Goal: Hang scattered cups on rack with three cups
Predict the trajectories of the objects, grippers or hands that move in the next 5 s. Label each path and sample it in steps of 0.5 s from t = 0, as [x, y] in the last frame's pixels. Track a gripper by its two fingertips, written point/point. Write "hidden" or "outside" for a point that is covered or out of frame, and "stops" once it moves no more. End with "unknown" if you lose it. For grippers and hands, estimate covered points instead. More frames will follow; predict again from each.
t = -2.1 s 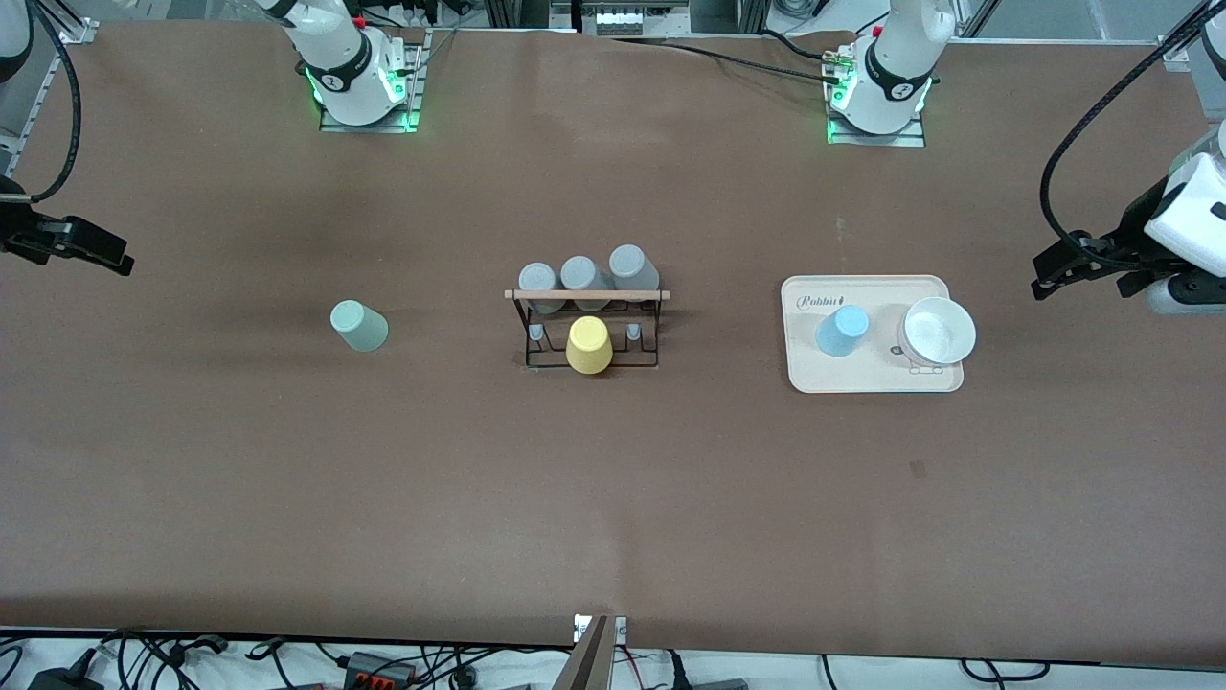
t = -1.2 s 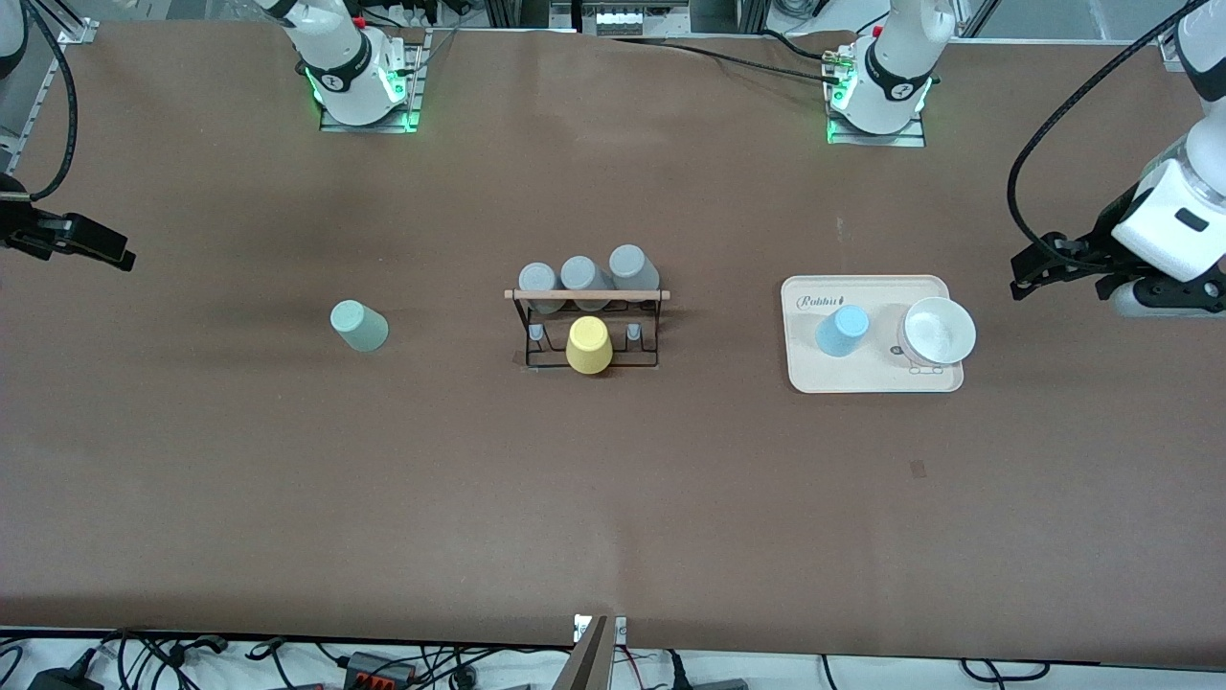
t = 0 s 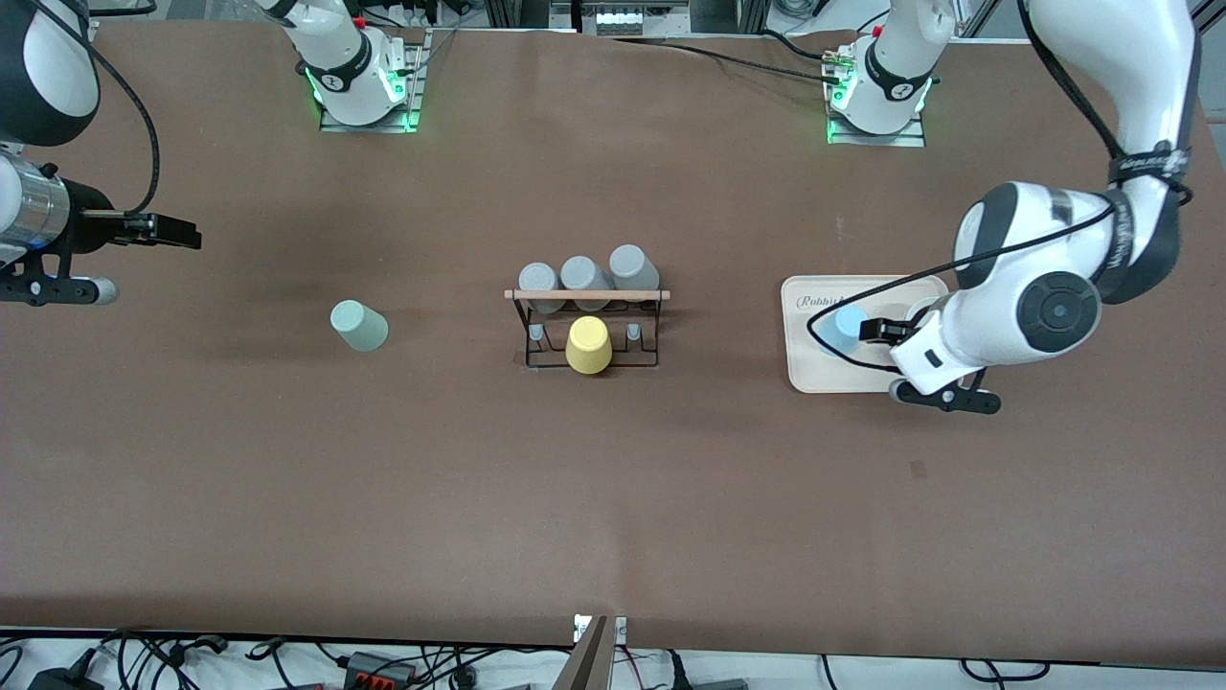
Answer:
blue cup: [841, 330] [841, 330] [841, 330] [841, 330] [844, 333] [852, 352] [802, 360] [717, 339] [659, 341] hidden hidden
robot's left gripper: [871, 336]/[931, 344] [844, 342]/[898, 349] [828, 328]/[879, 335] [826, 321]/[875, 327] [831, 323]/[865, 328] [858, 340]/[898, 346] [781, 335]/[824, 343] [698, 307]/[741, 319] [646, 311]/[688, 325] [622, 303]/[661, 317] [622, 306]/[661, 320]
robot's right gripper: [129, 238]/[196, 242] [141, 236]/[208, 238] [141, 236]/[208, 238] [146, 238]/[213, 239] [149, 240]/[216, 240] [150, 243]/[218, 242] [204, 290]/[266, 286] [266, 308]/[323, 300] [289, 311]/[343, 302] [299, 316]/[353, 307] [314, 328]/[365, 319]

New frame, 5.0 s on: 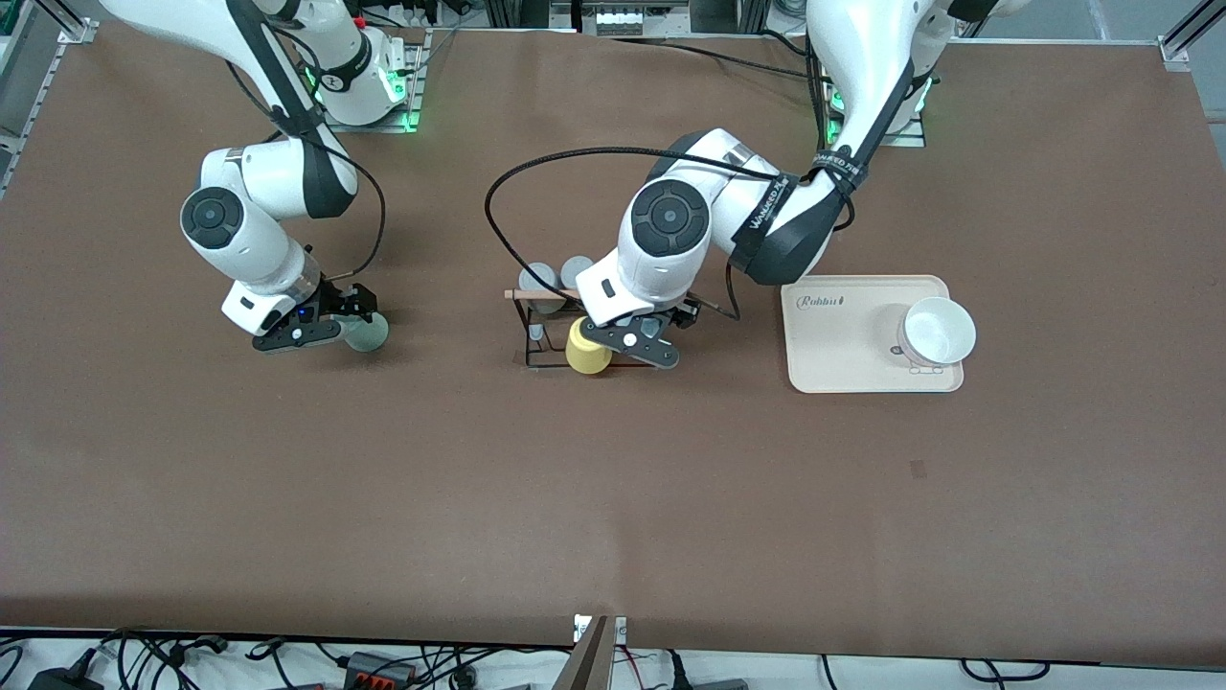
mint green cup: [358, 326] [358, 326] [358, 326] [358, 326] [355, 327] [323, 309] [358, 310] [442, 316] [495, 323] [519, 328] [530, 331]
robot's left gripper: [622, 306]/[661, 320] [622, 309]/[659, 322] [620, 315]/[656, 328] [612, 318]/[665, 337] [695, 337]/[759, 349] [902, 380]/[969, 371] [987, 375]/[1058, 369] [1060, 316]/[1136, 310] [1046, 306]/[1121, 301] [1035, 294]/[1109, 290] [1031, 306]/[1105, 303]
robot's right gripper: [314, 328]/[365, 319] [322, 326]/[372, 316] [323, 324]/[373, 315] [330, 324]/[369, 317] [331, 325]/[365, 318] [292, 300]/[332, 297] [327, 293]/[369, 297] [415, 300]/[455, 313] [483, 301]/[521, 315] [495, 308]/[533, 322] [518, 308]/[555, 320]

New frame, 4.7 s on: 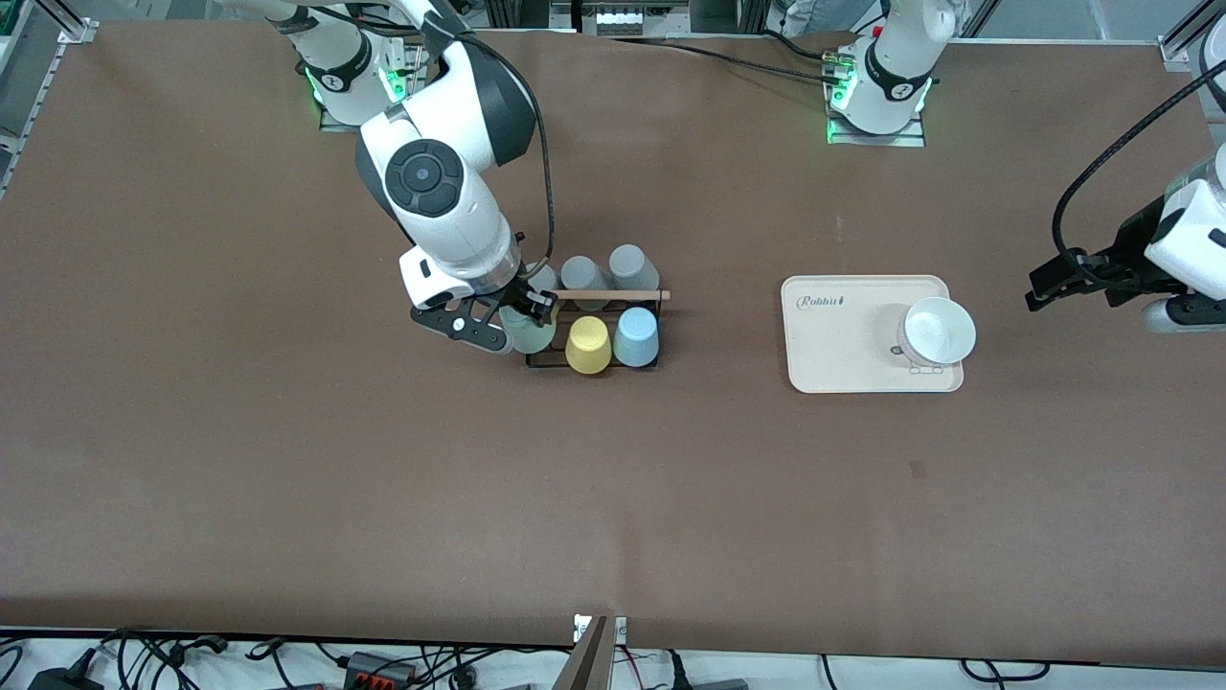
robot's right gripper: [502, 307]/[539, 321] [517, 310]/[554, 322] [512, 316]/[549, 329] [514, 321]/[550, 333] [515, 330]/[550, 342] [506, 327]/[557, 345] [409, 340]/[464, 362] [180, 317]/[245, 328] outside/[57, 262] [40, 250]/[115, 251] [30, 252]/[111, 255]

